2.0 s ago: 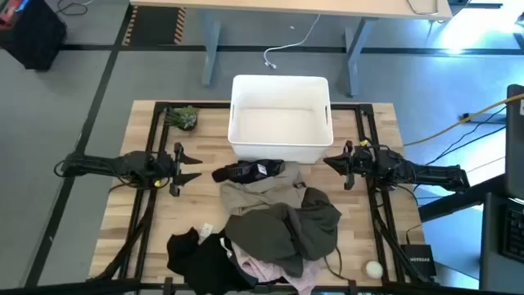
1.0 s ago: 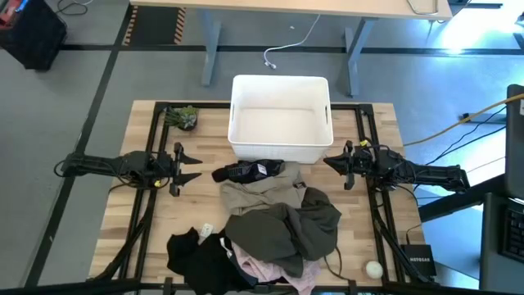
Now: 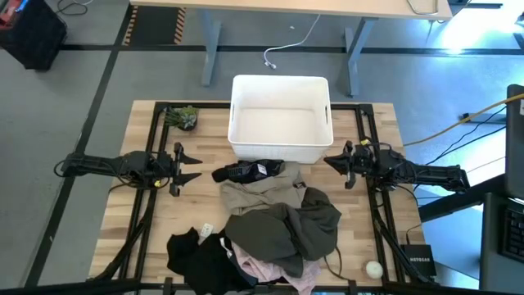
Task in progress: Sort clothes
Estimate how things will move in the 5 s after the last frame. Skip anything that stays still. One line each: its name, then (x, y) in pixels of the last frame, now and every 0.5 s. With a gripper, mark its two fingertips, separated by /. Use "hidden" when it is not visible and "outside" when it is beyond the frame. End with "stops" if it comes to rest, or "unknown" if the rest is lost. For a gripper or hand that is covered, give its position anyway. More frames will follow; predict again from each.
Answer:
dark olive garment: (288, 229) (288, 229) (288, 229) (288, 229) (288, 229) (288, 229) (289, 227) (288, 225) (287, 228) (286, 215) (278, 146)
robot's left gripper: (202, 163)/(201, 174) (202, 163)/(201, 174) (201, 163)/(202, 174) (202, 163)/(201, 173) (190, 151)/(191, 162) (197, 156)/(198, 168) stops
robot's right gripper: (324, 160)/(324, 159) (334, 151)/(334, 150) (339, 152)/(336, 146) (309, 160)/(306, 142) (296, 193)/(291, 174) (287, 229)/(280, 213) (278, 226)/(272, 209) (281, 209)/(278, 194) (278, 213)/(278, 212) (270, 183)/(270, 182) (285, 65)/(285, 64)

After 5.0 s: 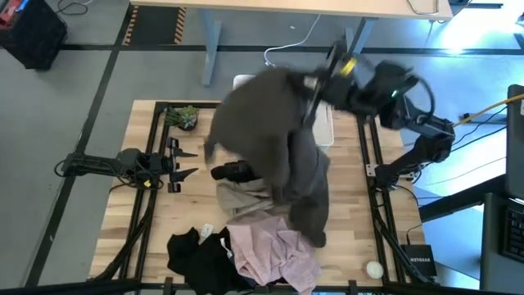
dark olive garment: (278, 146) (299, 78) (295, 95) (292, 112) (288, 129) stops
robot's right gripper: (285, 65)/(285, 64) outside (280, 51)/(280, 50) (300, 65)/(301, 64) (290, 77)/(296, 66) (305, 91)/(313, 73) (312, 149)/(314, 130) (319, 173)/(318, 157) (315, 177)/(314, 163) (316, 157)/(319, 143) (317, 147)/(317, 147)

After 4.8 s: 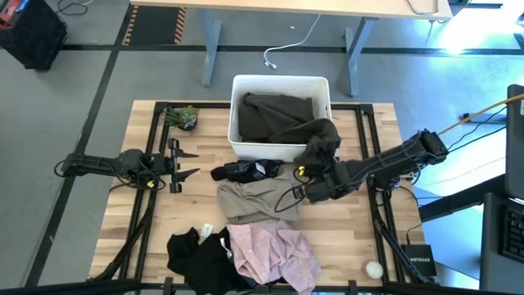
dark olive garment: (288, 129) (285, 125) (281, 117) (278, 113) (276, 119) stops
small black garment: (246, 170) (246, 170) (246, 170) (246, 170) (246, 170) (246, 170) (246, 170) (246, 170) (247, 163) (266, 136) (293, 101)
robot's right gripper: (316, 151)/(318, 144) (312, 144)/(312, 143) (307, 96)/(308, 95) (292, 72)/(296, 66) (280, 121)/(283, 105) (257, 171)/(256, 156) (244, 174)/(244, 160) (243, 171)/(243, 165) (243, 149)/(243, 148) (275, 88)/(276, 87) (297, 45)/(299, 43)

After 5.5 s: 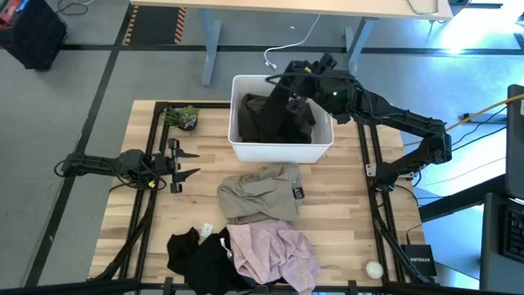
small black garment: (284, 107) (286, 121) stops
pink garment: (274, 253) (274, 253) (274, 253) (274, 253) (274, 253) (274, 253) (275, 254) (274, 254) (271, 243) (263, 184) (271, 108)
robot's right gripper: (288, 76)/(299, 62) (301, 123)/(305, 107) (298, 136)/(301, 121) (280, 174)/(278, 156) (271, 218)/(265, 202) (278, 255)/(267, 240) (269, 251)/(263, 234) (261, 247)/(259, 239) (252, 228)/(252, 227) (248, 141)/(249, 140) (302, 21)/(304, 19)

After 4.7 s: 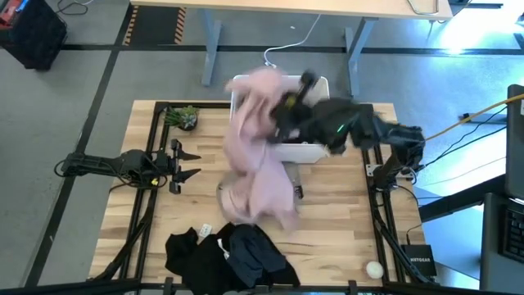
pink garment: (258, 149) (280, 80) (300, 67) (285, 91) (275, 103) stops
robot's right gripper: (264, 89)/(265, 88) outside outside (287, 42)/(290, 38) (276, 52)/(286, 37) (274, 114)/(276, 98) (281, 175)/(279, 161) (278, 181)/(277, 166) (275, 188)/(273, 173) (273, 192)/(270, 177) (275, 224)/(268, 210)

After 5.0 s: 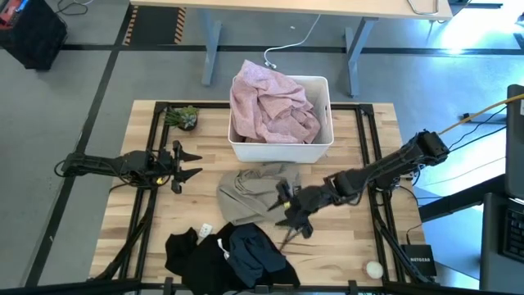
beige garment: (259, 194) (259, 194) (257, 192) (257, 191) (256, 189) (256, 189) (256, 190) (256, 177) (263, 140) (270, 102) (269, 99)
robot's right gripper: (275, 224)/(268, 210) (261, 208)/(256, 196) (259, 186)/(258, 174) (262, 188)/(261, 175) (263, 189)/(261, 180) (260, 183)/(260, 181) (257, 186)/(257, 185) (259, 171)/(259, 170) (292, 81)/(293, 80) (298, 55)/(298, 53) (284, 92)/(285, 91)

